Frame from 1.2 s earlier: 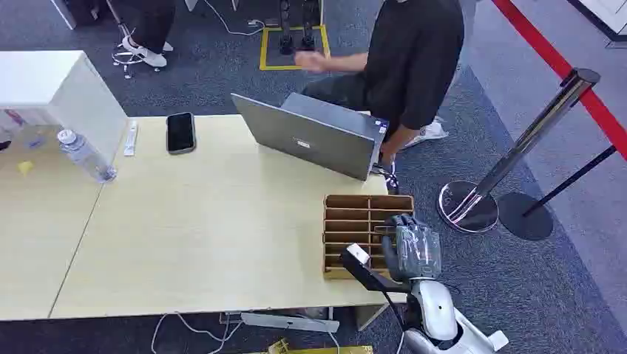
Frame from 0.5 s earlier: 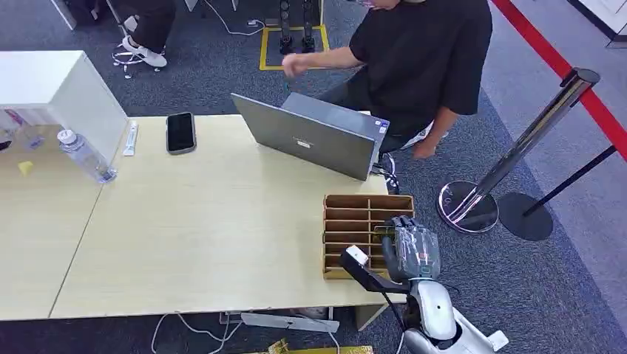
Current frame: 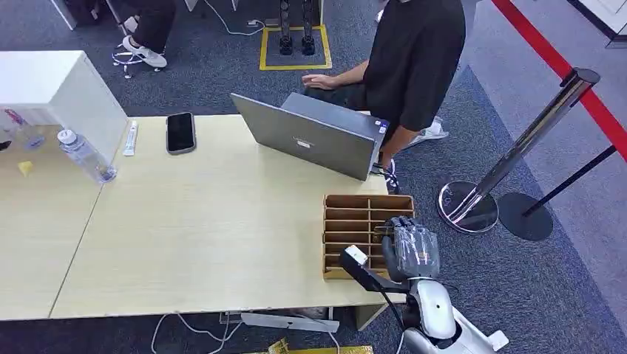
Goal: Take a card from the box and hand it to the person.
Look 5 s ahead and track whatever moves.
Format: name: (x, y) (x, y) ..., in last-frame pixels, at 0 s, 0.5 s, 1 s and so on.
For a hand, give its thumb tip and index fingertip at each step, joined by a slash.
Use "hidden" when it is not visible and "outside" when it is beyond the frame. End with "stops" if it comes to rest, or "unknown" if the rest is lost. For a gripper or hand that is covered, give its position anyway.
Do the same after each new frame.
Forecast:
thin card: (389, 232) (389, 232) (389, 231) (388, 231) (385, 225) (383, 222) (392, 198) (403, 167) (414, 144) (423, 151) (431, 157)
five-fingered robot hand: (387, 236)/(389, 224) (388, 234)/(388, 226) (388, 233)/(388, 226) (387, 233)/(387, 226) (384, 227)/(384, 220) (382, 224)/(382, 217) (391, 200)/(392, 192) (402, 170)/(404, 162) (413, 147)/(415, 138) (421, 154)/(424, 145) (429, 160)/(433, 153)
human hand on the left: (309, 76)/(302, 79) (299, 36)/(296, 42) (296, 33)/(291, 38) (293, 30)/(285, 33) (308, 62)/(304, 69) (312, 21)/(306, 31) (312, 26)/(306, 35) (313, 47)/(306, 53) (314, 66)/(307, 70) (317, 71)/(312, 77) (319, 77)/(317, 84)
human hand on the right: (377, 161)/(381, 171) (377, 158)/(381, 168) (383, 160)/(386, 169) (388, 161)/(390, 170) (377, 157)/(380, 167) (410, 160)/(412, 169) (407, 161)/(409, 170) (391, 161)/(394, 170) (379, 162)/(383, 171) (385, 167)/(388, 177) (390, 173)/(394, 183)

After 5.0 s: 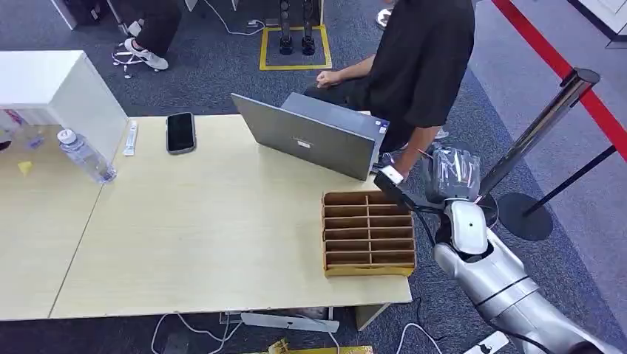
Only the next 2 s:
five-fingered robot hand: (429, 160)/(433, 153) (430, 161)/(435, 155) (430, 168)/(437, 149) (427, 184)/(440, 134) (438, 173)/(465, 120)
human hand on the left: (319, 77)/(317, 84) (315, 81)/(313, 89) (318, 92)/(315, 99) (325, 82)/(323, 91) (340, 108)/(347, 120)
human hand on the right: (390, 173)/(394, 183) (415, 191)/(416, 200) (425, 175)/(431, 187) (443, 164)/(449, 174) (391, 170)/(394, 181)

